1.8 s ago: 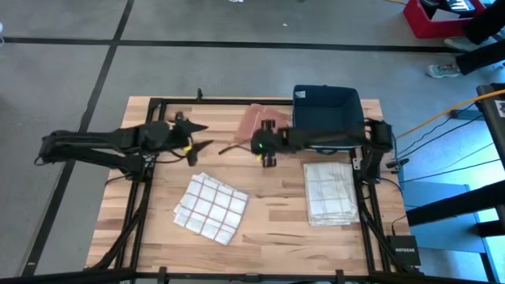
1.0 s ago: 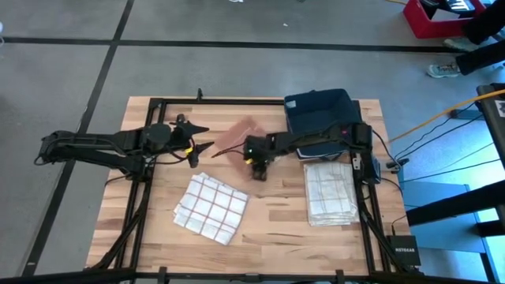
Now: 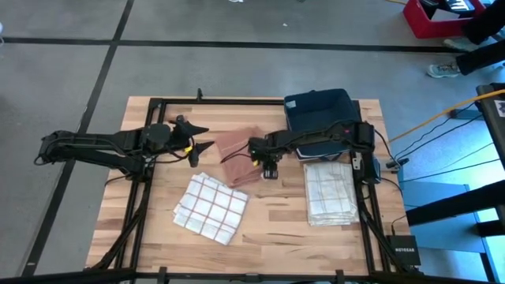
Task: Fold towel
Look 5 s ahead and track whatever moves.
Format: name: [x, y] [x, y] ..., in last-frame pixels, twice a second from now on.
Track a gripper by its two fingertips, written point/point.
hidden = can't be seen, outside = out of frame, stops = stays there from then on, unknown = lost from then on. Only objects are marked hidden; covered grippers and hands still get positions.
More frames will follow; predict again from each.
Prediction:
pink towel: [244, 156] [253, 160] stops
white towel with red checks: [211, 208] [211, 208] [211, 208] [211, 208] [210, 212] [205, 227] [211, 229] [229, 225] [255, 190] [259, 166] [257, 161]
robot's left gripper: [210, 130]/[214, 142] [209, 130]/[214, 141] [222, 155]/[224, 167] [223, 176]/[222, 186] [221, 189]/[220, 197] [215, 203]/[213, 209] [214, 211]/[214, 212] [235, 210]/[235, 210] [257, 178]/[257, 179] [254, 149]/[254, 149] [247, 141]/[247, 141]
robot's right gripper: [267, 166]/[267, 159] [274, 168]/[274, 160] [270, 192]/[269, 184] [267, 204]/[266, 195] [267, 204]/[266, 195] [266, 203]/[266, 194] [265, 203]/[265, 194] [274, 199]/[274, 191] [290, 193]/[292, 184] [293, 197]/[295, 188] [293, 198]/[295, 189]

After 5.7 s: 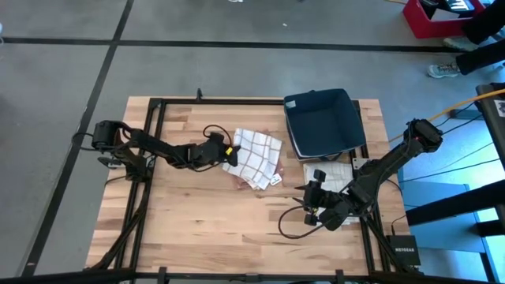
robot's left gripper: [238, 146]/[240, 147] [228, 149]/[231, 153] [227, 126]/[230, 132] [226, 128]/[229, 133] [226, 131]/[229, 137] [226, 131]/[229, 137] [226, 128]/[230, 134] [232, 127]/[234, 135] [237, 132]/[237, 142] [236, 130]/[237, 140] [236, 137]/[236, 140]
robot's right gripper: [293, 198]/[295, 189] [287, 196]/[290, 187] [259, 154]/[261, 145] [259, 137]/[262, 126] [261, 144]/[261, 136] [260, 141]/[260, 139] [254, 138]/[254, 138] [249, 144]/[248, 144] [248, 147]/[248, 147] [248, 142]/[248, 142] [248, 137]/[247, 137]

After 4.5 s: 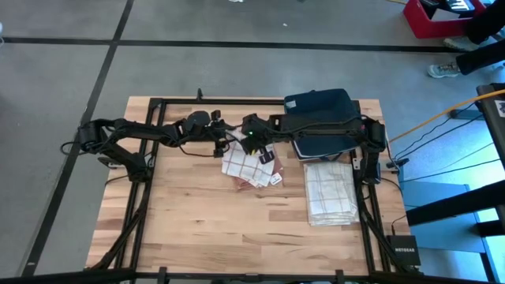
pink towel: [254, 160] [254, 160] [254, 160] [254, 160] [254, 160] [254, 160] [254, 160] [254, 159] [250, 161] [246, 163] [242, 164]
white towel with red checks: [248, 156] [248, 159] [247, 162] [247, 165] [252, 167] [257, 170] [255, 162] [251, 160] [246, 161] [242, 162] [238, 163]
robot's left gripper: [236, 130]/[237, 140] [236, 137]/[236, 140] [237, 135]/[237, 136] [242, 154]/[242, 154] [247, 179]/[247, 179] [243, 153]/[243, 154] [232, 144]/[232, 144] [226, 141]/[228, 144] [229, 143]/[232, 150] [229, 160]/[231, 167] [213, 151]/[215, 158]
robot's right gripper: [248, 142]/[248, 142] [248, 137]/[247, 137] [252, 131]/[252, 130] [260, 145]/[260, 144] [270, 177]/[270, 176] [265, 147]/[265, 146] [253, 135]/[253, 134] [252, 135]/[251, 131] [265, 152]/[263, 146] [262, 171]/[262, 165] [249, 178]/[249, 172]

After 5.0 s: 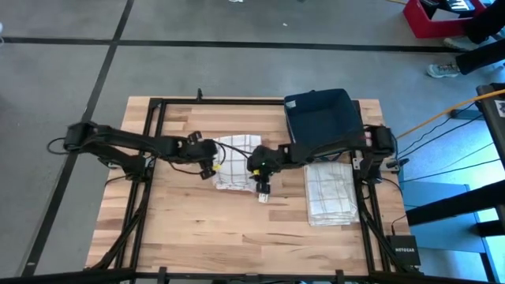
white towel with faint stripes: [331, 194] [331, 194] [331, 194] [330, 194] [316, 195] [291, 187] [264, 172] [250, 161] [238, 159] stops
robot's left gripper: [213, 151]/[215, 158] [227, 154]/[229, 161] [232, 163]/[233, 170] [232, 165]/[233, 172] [232, 165]/[233, 172] [231, 165]/[232, 172] [222, 167]/[223, 174] [222, 167]/[223, 174] [221, 167]/[222, 174] [215, 162]/[216, 169] [222, 162]/[224, 169]
robot's right gripper: [249, 178]/[249, 172] [294, 193]/[296, 186] [308, 202]/[315, 194] [305, 202]/[316, 194] [300, 202]/[301, 201] [277, 196]/[277, 196] [252, 169]/[253, 168] [241, 154]/[242, 153] [230, 158]/[231, 156] [216, 169]/[219, 163] [238, 164]/[241, 155]

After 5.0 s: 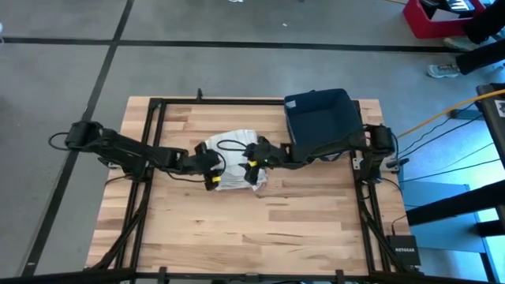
robot's left gripper: [222, 162]/[224, 169] [214, 167]/[215, 173] [228, 164]/[229, 171] [226, 167]/[227, 171] [231, 159]/[231, 163] [217, 160]/[217, 160] [215, 162]/[215, 163] [204, 161]/[204, 162] [191, 163]/[191, 164] [194, 162]/[193, 163] [196, 159]/[196, 159]
robot's right gripper: [238, 164]/[241, 155] [238, 172]/[242, 164] [249, 170]/[252, 160] [252, 176]/[254, 166] [255, 171]/[256, 163] [285, 165]/[285, 163] [292, 170]/[292, 169] [309, 160]/[309, 159] [315, 155]/[315, 154] [313, 160]/[313, 159] [313, 160]/[313, 159]

